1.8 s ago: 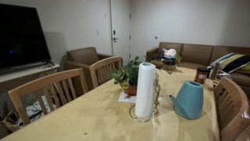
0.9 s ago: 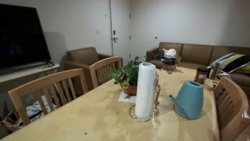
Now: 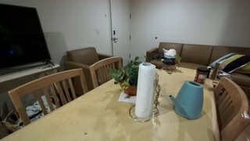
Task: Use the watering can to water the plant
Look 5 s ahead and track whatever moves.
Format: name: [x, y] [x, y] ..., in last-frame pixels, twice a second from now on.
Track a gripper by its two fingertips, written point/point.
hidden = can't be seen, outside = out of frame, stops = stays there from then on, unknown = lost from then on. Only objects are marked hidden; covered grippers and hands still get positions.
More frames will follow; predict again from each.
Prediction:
gripper: outside outside outside [248, 21]/[247, 40] [229, 43]/[232, 59] [220, 55]/[224, 70] [220, 55]/[224, 70] [217, 69]/[224, 83] [204, 77]/[212, 91] [196, 75]/[203, 87] [192, 75]/[199, 87]

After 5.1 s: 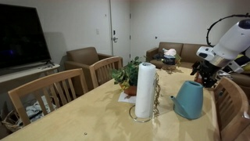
gripper: [192, 75]/[199, 87] [185, 63]/[193, 74] [178, 54]/[185, 66] [173, 52]/[179, 65] [184, 55]/[191, 70] [202, 60]/[208, 76] [202, 65]/[208, 80] [194, 69]/[200, 84] [194, 69]/[200, 84] [194, 70]/[200, 84] [194, 73]/[201, 87]

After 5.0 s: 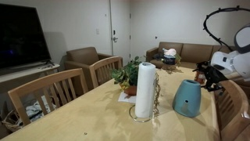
teal watering can: [187, 99] [178, 100] [175, 101] stops
gripper: [194, 73]/[201, 87] [182, 69]/[188, 84] [178, 69]/[184, 83] [172, 72]/[179, 84] [170, 75]/[177, 87] [169, 79]/[177, 90] [169, 76]/[176, 88] [170, 78]/[178, 90] [169, 78]/[176, 89] [169, 80]/[176, 91] [172, 86]/[174, 91]

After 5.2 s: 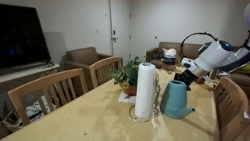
gripper: [173, 88]/[174, 90] [172, 87]/[175, 92] [172, 83]/[179, 94] [172, 79]/[178, 90] [170, 79]/[176, 90] [170, 80]/[176, 91] [170, 80]/[176, 91] [169, 81]/[176, 92] [168, 77]/[174, 88] [168, 80]/[174, 91] [166, 85]/[171, 96]

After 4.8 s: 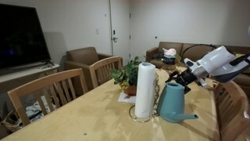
gripper: [166, 83]/[172, 94] [165, 87]/[169, 95] [164, 91]/[165, 93] [167, 92]/[167, 93] [176, 91]/[181, 98] [172, 91]/[182, 105] [176, 79]/[186, 92] [177, 74]/[187, 87] [167, 73]/[177, 86] [163, 78]/[173, 90] [161, 79]/[171, 92]

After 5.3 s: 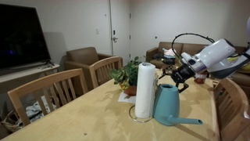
teal watering can: [168, 107] [168, 108] [168, 108] [168, 108] [169, 107] [169, 107] [169, 107] [169, 107] [169, 106] [171, 98] [173, 90]
gripper: [160, 79]/[169, 92] [159, 80]/[166, 91] [159, 83]/[162, 87] [160, 85]/[161, 86] [159, 80]/[164, 88] [157, 78]/[165, 90] [155, 77]/[164, 90] [154, 79]/[160, 88] [155, 85]/[156, 86] [158, 81]/[158, 82] [167, 70]/[168, 71]

